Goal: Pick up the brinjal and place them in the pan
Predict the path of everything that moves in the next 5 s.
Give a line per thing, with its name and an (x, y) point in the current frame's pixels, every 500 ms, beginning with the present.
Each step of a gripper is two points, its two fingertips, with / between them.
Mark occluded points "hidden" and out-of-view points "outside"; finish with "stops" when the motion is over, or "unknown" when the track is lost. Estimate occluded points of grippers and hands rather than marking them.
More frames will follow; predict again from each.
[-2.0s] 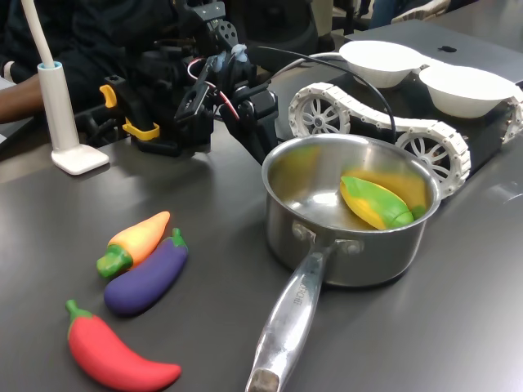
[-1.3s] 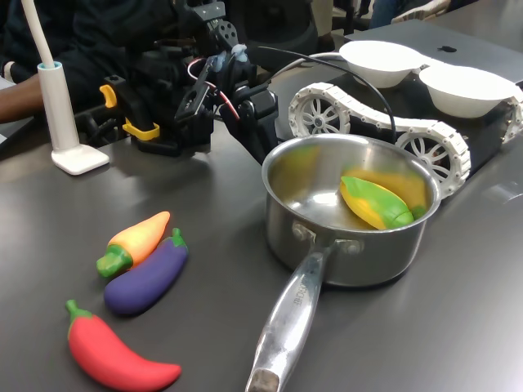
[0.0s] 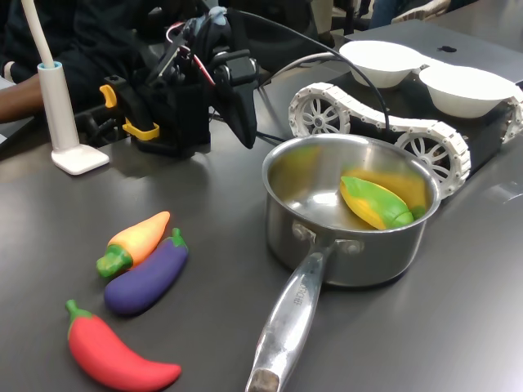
black robot gripper: (248, 147)/(252, 146) (241, 123)/(246, 122) (235, 99)/(239, 99) (219, 93)/(224, 93) (205, 101)/(209, 101) (196, 118)/(201, 117) (186, 139)/(196, 137) (164, 156)/(184, 152) (155, 177)/(182, 177) (148, 199)/(182, 201) (138, 215)/(174, 221)

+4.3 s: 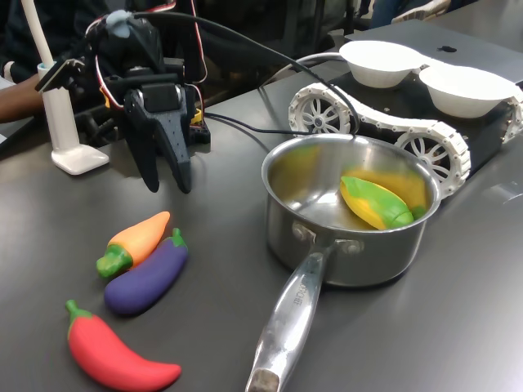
black robot gripper: (154, 191)/(186, 193) (140, 210)/(176, 214) (136, 223)/(172, 233) (136, 232)/(172, 242) (135, 240)/(171, 252) (136, 248)/(171, 261) (140, 253)/(176, 266) (145, 257)/(181, 271) (143, 261)/(176, 278) (144, 266)/(173, 287) (147, 266)/(167, 286)

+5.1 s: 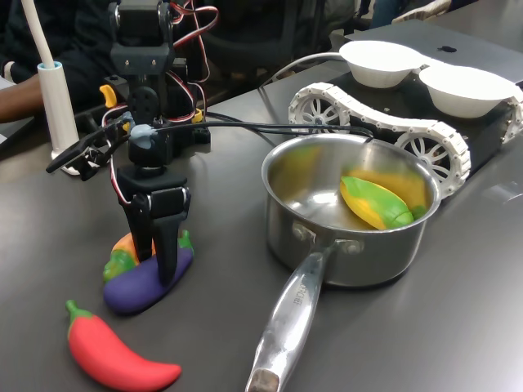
purple toy eggplant: (150, 277) (145, 273) (136, 266) (129, 259) (133, 237) (135, 215) (153, 178) (183, 146) (236, 123) (285, 90) (322, 79)
orange toy carrot: (139, 248) (137, 246) (136, 241) stops
black robot gripper: (147, 266)/(166, 285) (146, 259)/(157, 275) (140, 252)/(147, 269) (134, 246)/(139, 262) (137, 226)/(141, 241) (141, 203)/(142, 218) (157, 169)/(159, 180) (180, 135)/(186, 143) (228, 111)/(242, 116) (276, 79)/(293, 78) (311, 71)/(331, 66)

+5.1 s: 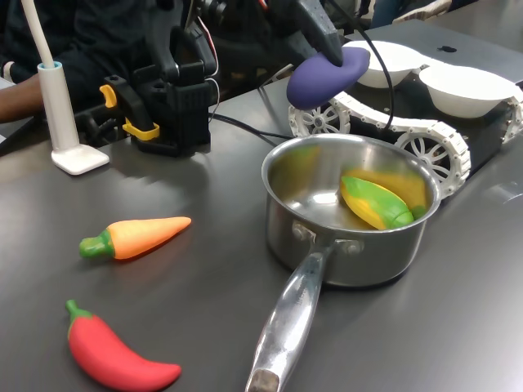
purple toy eggplant: (328, 78) (341, 88) (346, 114) (347, 129) (347, 141) (364, 191) (369, 210) (373, 212) stops
black robot gripper: (318, 70)/(338, 65) (329, 82)/(351, 76) (334, 108)/(356, 105) (335, 123)/(359, 120) (337, 136)/(361, 131) (346, 147)/(376, 119) (353, 143)/(387, 89) (355, 132)/(386, 78) (351, 120)/(365, 100) (339, 110)/(342, 104) (330, 106)/(332, 100)

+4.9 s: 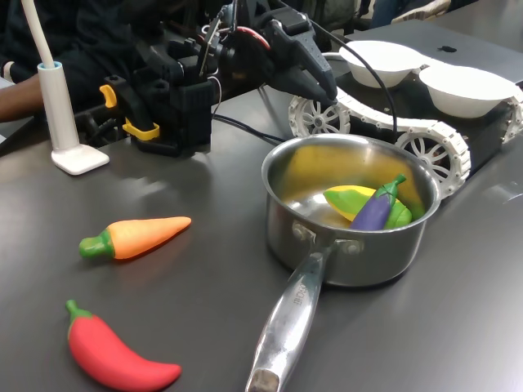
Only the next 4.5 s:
black robot gripper: (333, 104)/(335, 97) (316, 114)/(319, 109) (300, 125)/(304, 120) (290, 137)/(295, 132) (284, 155)/(289, 150) (276, 166)/(281, 162) (274, 167)/(279, 165) stops

